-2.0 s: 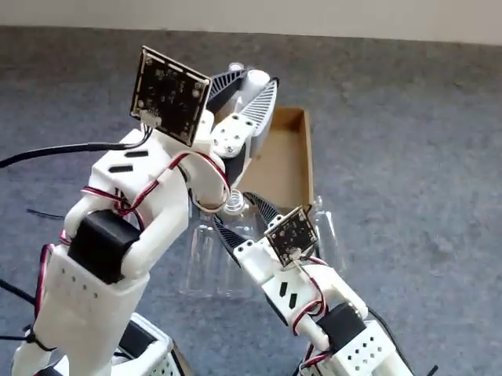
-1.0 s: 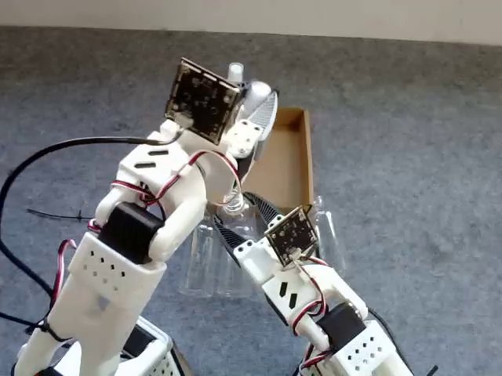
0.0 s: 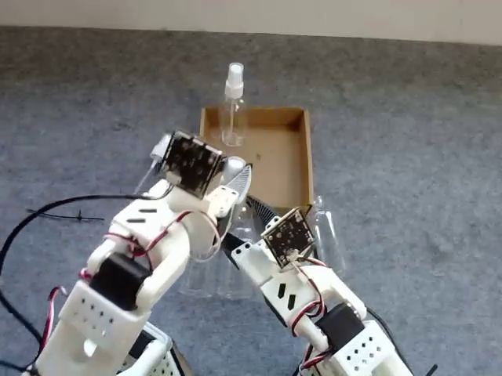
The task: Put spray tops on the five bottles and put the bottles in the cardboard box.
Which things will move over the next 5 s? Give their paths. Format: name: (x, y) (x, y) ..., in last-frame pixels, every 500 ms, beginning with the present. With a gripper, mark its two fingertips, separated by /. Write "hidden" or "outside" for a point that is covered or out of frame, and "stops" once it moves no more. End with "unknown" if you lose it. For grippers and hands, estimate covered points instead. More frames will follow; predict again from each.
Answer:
white spray top: (235, 181) (232, 183) (231, 186) (233, 190) (237, 188) (242, 179) (246, 157) (222, 135) (209, 126) (241, 113) (281, 88)
clear plastic bottle: (239, 224) (240, 223) (240, 222) (240, 222) (242, 219) (247, 211) (249, 190) (229, 168) (218, 158) (245, 143) (279, 116)
left gripper: (227, 157)/(250, 164) (217, 159)/(249, 169) (214, 159)/(248, 170) (219, 155)/(246, 165) (210, 151)/(233, 160) (179, 148)/(202, 155) (160, 164)/(182, 170) (171, 178)/(200, 187) (177, 185)/(210, 194) (178, 186)/(210, 194) (174, 186)/(206, 194)
right gripper: (213, 219)/(244, 195) (213, 218)/(244, 194) (213, 217)/(244, 193) (213, 217)/(244, 193) (216, 213)/(247, 189) (221, 202)/(254, 179) (222, 176)/(260, 154) (203, 160)/(239, 139) (192, 152)/(227, 132) (221, 133)/(255, 119) (261, 103)/(293, 97)

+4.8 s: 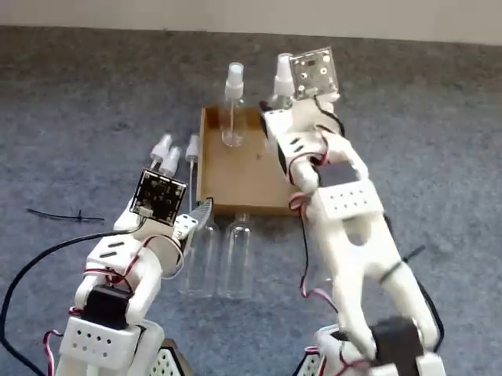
clear plastic bottle: hidden hidden hidden hidden hidden hidden hidden (327, 237) (327, 237) (360, 240) (394, 244)
left gripper: (180, 190)/(212, 199) (165, 180)/(196, 186) stops
right gripper: (262, 102)/(295, 96) (260, 104)/(290, 99) (268, 103)/(300, 100) (269, 102)/(303, 100) (268, 99)/(305, 96) (278, 107)/(315, 105) (292, 146)/(328, 143) (306, 184)/(341, 180) (305, 243)/(342, 236) (345, 261)/(380, 255) (377, 256)/(412, 252)

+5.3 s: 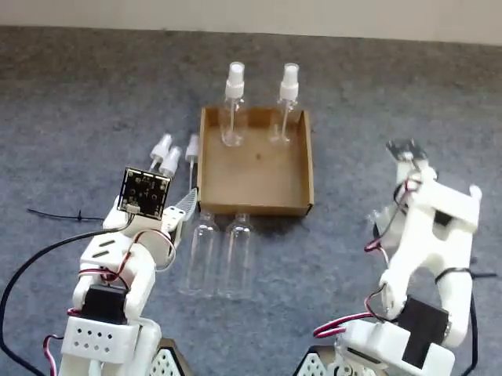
clear plastic bottle: (397, 244) (359, 261) (359, 268) (366, 262) (379, 250) (404, 238) (422, 228) (416, 226) (409, 224) (410, 220) (436, 177)
left gripper: (166, 181)/(198, 188) (166, 181)/(198, 188) (166, 181)/(198, 188) (166, 181)/(198, 188) (166, 181)/(198, 188) (166, 181)/(198, 188) (166, 181)/(198, 188) (166, 181)/(198, 188) (166, 181)/(198, 188) (166, 181)/(198, 188) (128, 172)/(162, 176)
right gripper: (377, 238)/(413, 237) (363, 250)/(398, 242) (342, 255)/(377, 241) (338, 270)/(374, 250) (356, 269)/(396, 251) (379, 250)/(425, 242) (396, 234)/(446, 234) (389, 236)/(437, 231) (383, 237)/(428, 229) (379, 233)/(421, 219) (408, 196)/(447, 177)

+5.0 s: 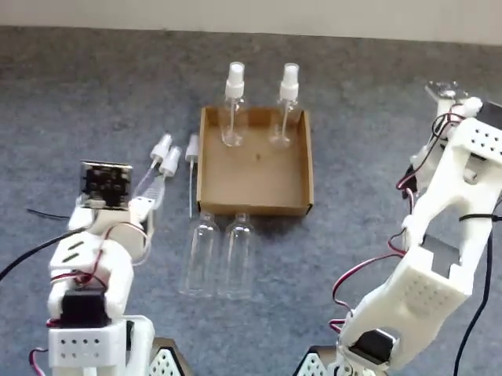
clear plastic bottle: (436, 177) (379, 211) (328, 238) (326, 239) (315, 233) (283, 211) (274, 214) (272, 225) stops
white spray top: (153, 164) (153, 164) (153, 164) (150, 164) (137, 160) (99, 153) (176, 138) (266, 116) (282, 114) (274, 145) (262, 183)
left gripper: (128, 172)/(162, 176) (90, 168)/(124, 174) (136, 133)/(163, 139) (142, 147)/(163, 151) (135, 144)/(153, 148) (98, 132)/(118, 136) (179, 109)/(205, 116) (272, 80)/(299, 93) (288, 82)/(314, 94) (272, 114)/(300, 128) (249, 153)/(279, 169)
right gripper: (408, 196)/(447, 177) (350, 209)/(386, 193) (302, 251)/(337, 227) (300, 252)/(336, 228) (288, 240)/(324, 218) (255, 204)/(291, 188) (248, 202)/(283, 187) (243, 216)/(276, 195) (242, 215)/(275, 195) (244, 217)/(276, 195) (247, 221)/(277, 194)

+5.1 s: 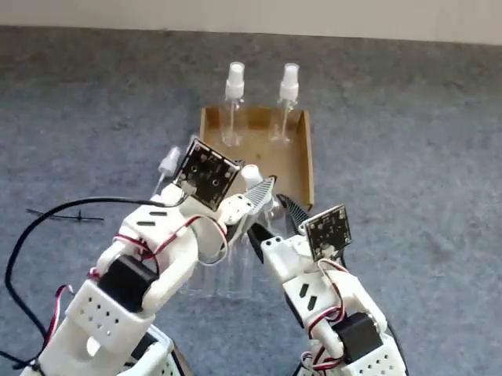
clear plastic bottle: (274, 224) (277, 222) (281, 217) (285, 213) (236, 167) (212, 166) (221, 160) (229, 143) (232, 148) (231, 150) (231, 152)
white spray top: (260, 190) (265, 190) (271, 187) (278, 185) (221, 133) (194, 135) (205, 131) (217, 114) (223, 119) (223, 121) (224, 124)
left gripper: (244, 161)/(275, 177) (226, 155)/(259, 171) (201, 161)/(232, 174) (176, 168)/(205, 177) (189, 192)/(219, 203) (194, 197)/(224, 209) (167, 184)/(196, 191) (132, 167)/(162, 170) stops
right gripper: (247, 222)/(278, 194) (248, 213)/(281, 192) (252, 205)/(286, 188) (256, 197)/(291, 184) (205, 153)/(241, 139) (181, 153)/(216, 138) (190, 144)/(225, 130) (200, 124)/(235, 113) (207, 128)/(242, 120) (207, 129)/(242, 121) (209, 133)/(244, 124)

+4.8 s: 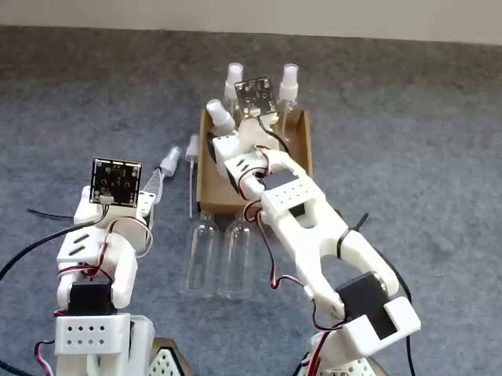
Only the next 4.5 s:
clear plastic bottle: (238, 258) (238, 258) (238, 258) (238, 258) (238, 258) (238, 258) (244, 267) (251, 278) (259, 288) (300, 285)
left gripper: (130, 167)/(160, 168) (130, 167)/(160, 168) (130, 167)/(160, 168) (130, 167)/(160, 168) (130, 167)/(160, 168) (106, 183)/(137, 182) (101, 191)/(132, 190) (101, 196)/(131, 196) (101, 201)/(131, 201) (101, 202)/(131, 202)
right gripper: (209, 133)/(243, 123) (209, 134)/(245, 125) (207, 135)/(247, 126) (203, 130)/(244, 121) (201, 117)/(242, 107) (213, 178)/(252, 162) (224, 223)/(260, 204) (234, 260)/(267, 239) (244, 296)/(275, 273) (284, 295)/(314, 273)

